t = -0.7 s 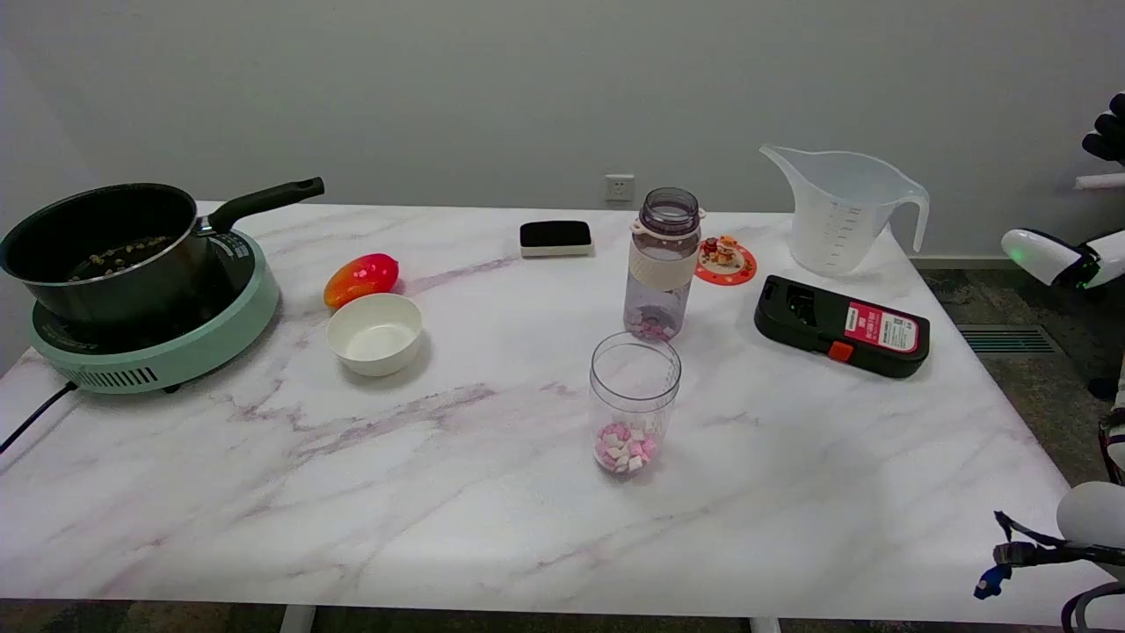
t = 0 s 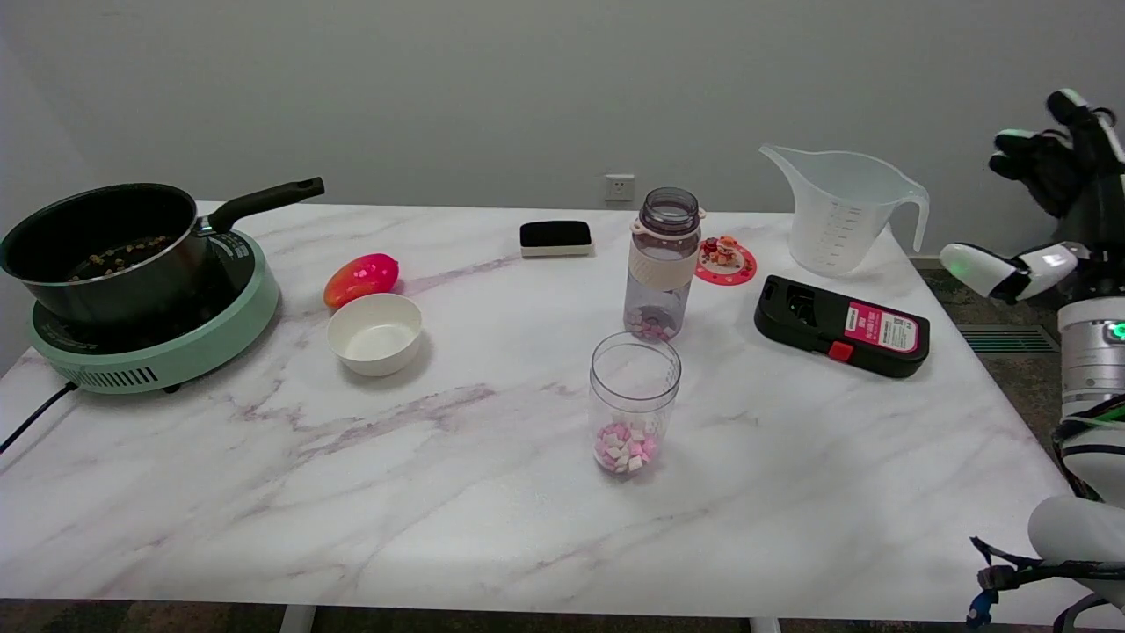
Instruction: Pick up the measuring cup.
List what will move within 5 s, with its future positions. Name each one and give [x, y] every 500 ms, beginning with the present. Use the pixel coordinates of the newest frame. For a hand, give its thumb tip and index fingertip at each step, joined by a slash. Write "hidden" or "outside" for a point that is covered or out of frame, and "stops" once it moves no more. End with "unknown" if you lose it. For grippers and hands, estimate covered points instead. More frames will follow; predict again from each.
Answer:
right five-fingered robot hand: [946, 255]/[1053, 100] [912, 245]/[961, 168] [877, 259]/[898, 192] [858, 274]/[874, 200] [846, 293]/[858, 212] [833, 322]/[837, 220] [817, 327]/[819, 220] [785, 365]/[780, 266] [752, 403]/[743, 288] [725, 453]/[713, 307] [706, 479]/[691, 315]

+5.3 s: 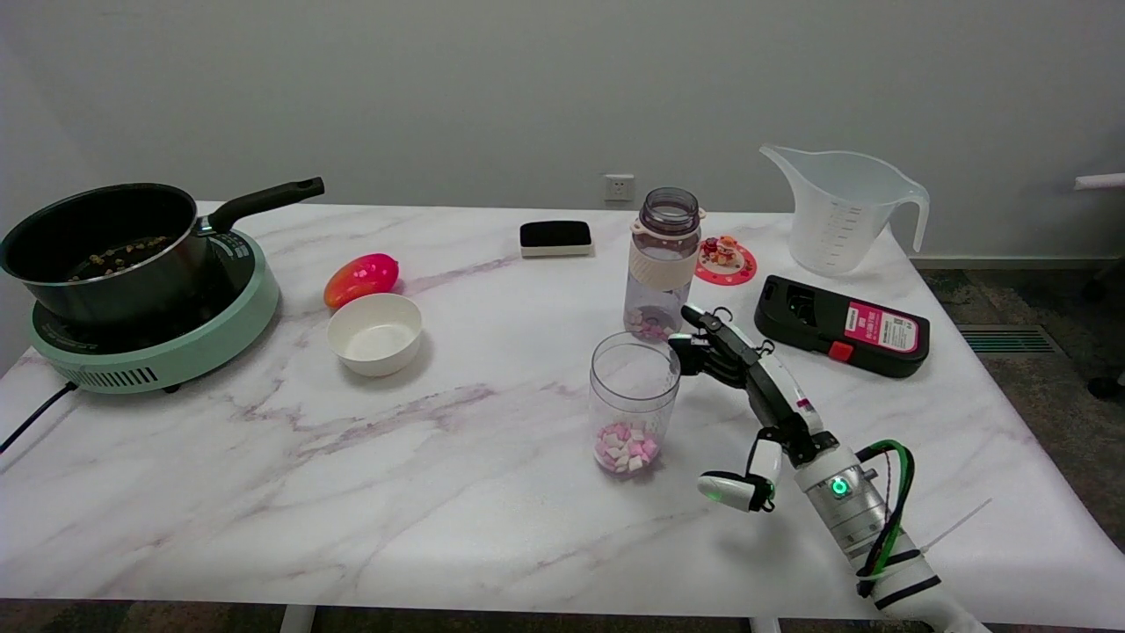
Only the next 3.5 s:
clear plastic cup with pink candies: [633, 403] [633, 403] [627, 403] [622, 403] [619, 400] [625, 388] [665, 344] [743, 264]
right five-fingered robot hand: [701, 484]/[684, 311] [691, 482]/[672, 299] [659, 484]/[643, 302] [627, 487]/[615, 306] [594, 478]/[596, 323] [580, 456]/[602, 337] [620, 411]/[648, 288] [692, 322]/[729, 204]

